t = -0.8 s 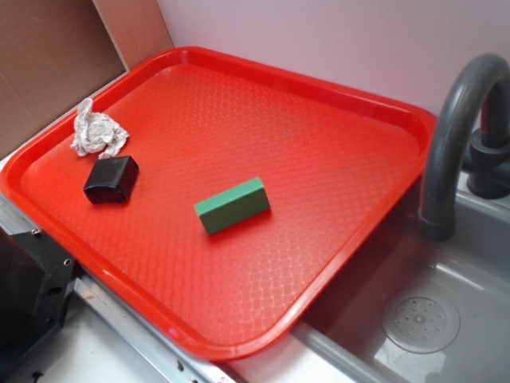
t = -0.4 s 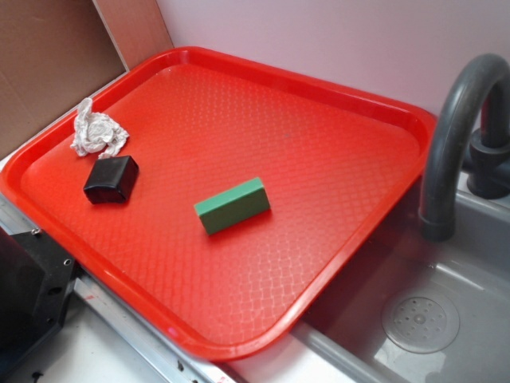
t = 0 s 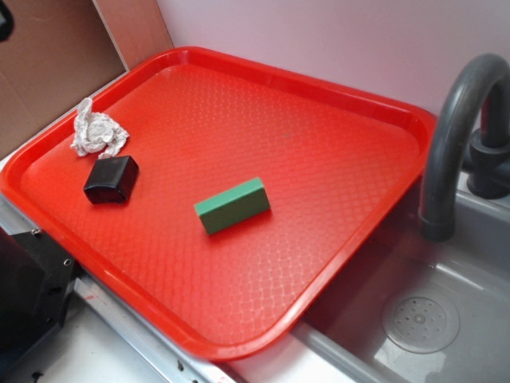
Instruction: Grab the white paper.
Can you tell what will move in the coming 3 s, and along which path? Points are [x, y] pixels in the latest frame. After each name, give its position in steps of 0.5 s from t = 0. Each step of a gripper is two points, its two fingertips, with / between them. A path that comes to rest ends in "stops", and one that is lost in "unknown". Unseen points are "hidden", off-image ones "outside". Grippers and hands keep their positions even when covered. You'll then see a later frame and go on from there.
crumpled white paper: [99, 132] [99, 132] [99, 132] [99, 132] [97, 134] [92, 129] [84, 97]
robot's right gripper: outside/[5, 31] [17, 52]/[56, 67] [45, 95]/[87, 109] [73, 113]/[110, 123] [101, 129]/[132, 138] [108, 134]/[126, 139] [102, 119]/[115, 124]

